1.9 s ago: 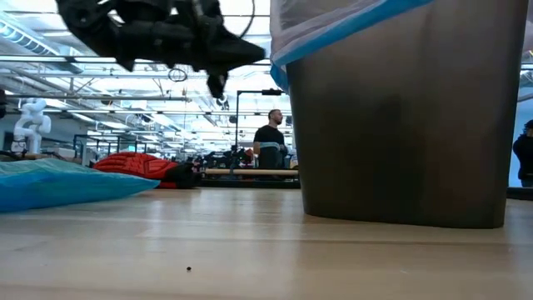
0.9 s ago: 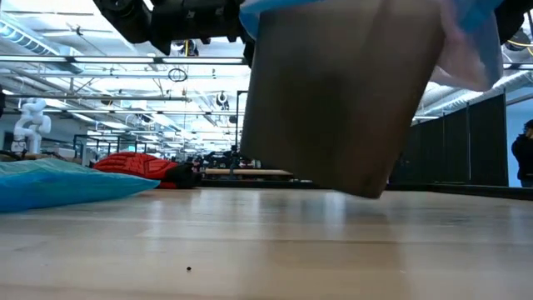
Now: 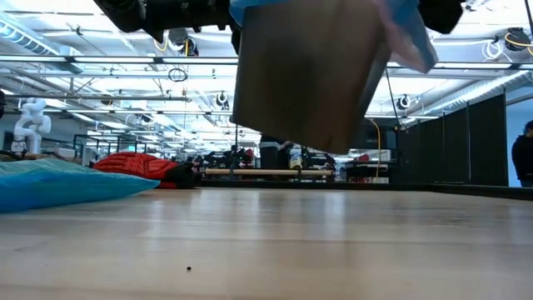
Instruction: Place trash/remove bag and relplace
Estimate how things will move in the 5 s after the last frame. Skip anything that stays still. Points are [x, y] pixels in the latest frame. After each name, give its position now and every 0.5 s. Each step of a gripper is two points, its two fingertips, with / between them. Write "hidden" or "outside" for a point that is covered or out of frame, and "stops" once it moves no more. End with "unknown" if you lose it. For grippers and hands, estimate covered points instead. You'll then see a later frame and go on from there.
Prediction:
dark gray trash bin: [311, 52] [319, 75] [326, 99] [322, 91] [322, 92] [325, 96] [326, 99] [326, 101] stops
white trash bag with blue drawstring: [330, 4] [331, 24] [331, 44] [331, 42] [330, 42] [329, 45] stops
robot's left gripper: [289, 7]/[289, 7] [288, 12]/[288, 12] [279, 65]/[279, 65] [269, 74]/[269, 74] [262, 64]/[262, 64] [257, 71]/[257, 69] [251, 88]/[252, 80] [251, 89]/[252, 81] [246, 74]/[247, 65] [229, 50]/[228, 41] [228, 53]/[227, 45]
robot's right gripper: [374, 44]/[374, 44] [370, 41]/[370, 41] [384, 51]/[384, 51] [383, 50]/[383, 50] [385, 50]/[385, 53] [387, 51]/[387, 54] [390, 54]/[389, 57] [399, 31]/[398, 35] [423, 36]/[422, 40] [452, 33]/[437, 37] [428, 71]/[425, 66]

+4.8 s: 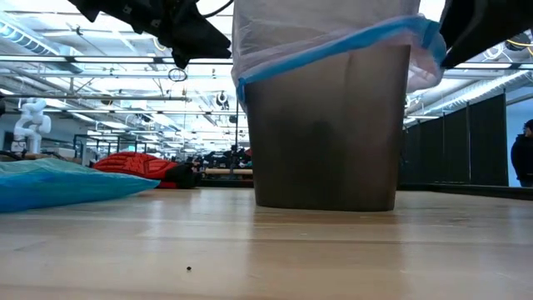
dark gray trash bin: [326, 103] [326, 103] [338, 103] [338, 104] [338, 104] [338, 104] [338, 104] [339, 104] [351, 102] stops
white trash bag with blue drawstring: [331, 48] [330, 45] [333, 40] [329, 39] [324, 37] [326, 38] [327, 38] [327, 37] [333, 34] stops
robot's left gripper: [228, 53]/[227, 44] [226, 56]/[225, 48] [220, 58]/[218, 52] outside [201, 28]/[201, 28] [203, 56]/[203, 56] [221, 96]/[221, 96] [253, 124]/[254, 111] [269, 107]/[268, 92] [266, 62]/[266, 62] [252, 52]/[252, 52]
robot's right gripper: [438, 70]/[428, 62] [420, 39]/[420, 39] outside outside outside outside outside outside outside outside outside

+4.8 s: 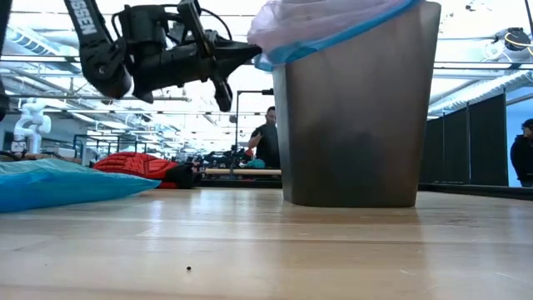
dark gray trash bin: [353, 102] [353, 102] [353, 102] [353, 102] [353, 102] [353, 102] [353, 102] [353, 102] [346, 102] [332, 103] [321, 104]
white trash bag with blue drawstring: [335, 29] [336, 32] [337, 35] [337, 35] [337, 34] [334, 28] [329, 25] [322, 20] [309, 16] [299, 16] [296, 19]
robot's left gripper: [259, 44]/[259, 44] [244, 37]/[244, 37] [234, 69]/[234, 69] [263, 83]/[263, 75] [272, 69]/[272, 68] [257, 28]/[257, 28] [256, 24]/[256, 24] [252, 24]/[252, 24] [224, 16]/[224, 16] [210, 14]/[210, 14] [213, 6]/[213, 6]
robot's right gripper: outside [344, 20]/[343, 21] [346, 23]/[344, 24] [343, 20]/[341, 21] [342, 19]/[340, 21] [341, 18]/[339, 20] [325, 0]/[330, 8] [322, 2]/[327, 12] [348, 1]/[351, 18] [358, 20]/[362, 24] [320, 12]/[324, 24]

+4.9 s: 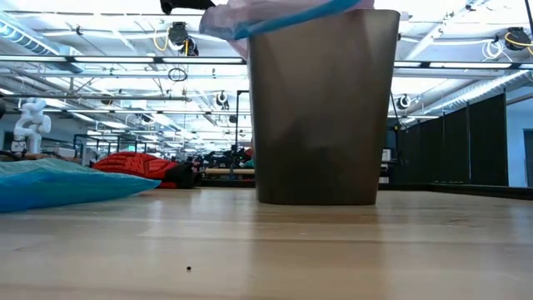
white trash bag with blue drawstring: [296, 18] [297, 20] [298, 20] [299, 20] [299, 21] [300, 21] [303, 19] [306, 14] [307, 21] stops
robot's left gripper: [212, 8]/[212, 8] [213, 3]/[213, 3] [213, 4]/[213, 4] outside outside [220, 43]/[219, 47] [249, 50]/[252, 56] [245, 19]/[245, 19] outside outside outside
robot's right gripper: [329, 13]/[333, 21] [299, 37]/[302, 53] [282, 38]/[282, 39] outside outside outside outside outside [293, 7]/[293, 7] [296, 25]/[296, 25] [293, 22]/[293, 22]

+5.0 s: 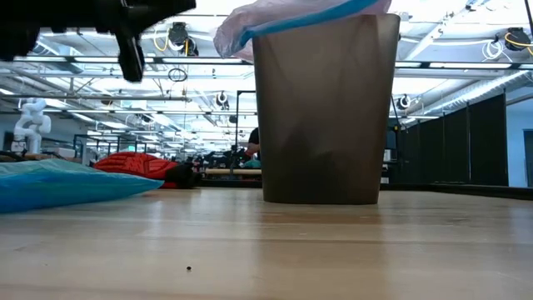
dark gray trash bin: [323, 105] [323, 105] [323, 105] [323, 105] [323, 105] [323, 105] [323, 105] [323, 105] [319, 105] [296, 106] [261, 108]
white trash bag with blue drawstring: [307, 21] [308, 20] [306, 19] [302, 15] [298, 12] [296, 10] [297, 12] [301, 13] [302, 13] [291, 14] [274, 18]
robot's left gripper: outside [243, 42]/[243, 28] [251, 43]/[250, 26] outside outside outside [213, 3]/[213, 3] [213, 4]/[213, 4] outside outside outside
robot's right gripper: [293, 22]/[293, 22] [293, 22]/[293, 22] [294, 22]/[294, 22] [294, 23]/[294, 23] [298, 15]/[298, 15] [312, 31]/[312, 31] outside outside [418, 38]/[418, 38] [349, 52]/[349, 52] outside

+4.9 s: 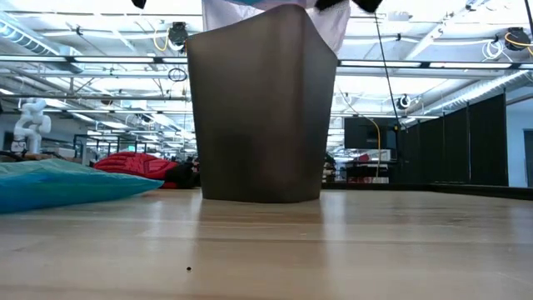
robot's right gripper: [315, 15]/[315, 15] outside [287, 5]/[287, 4] outside outside outside outside outside outside outside outside

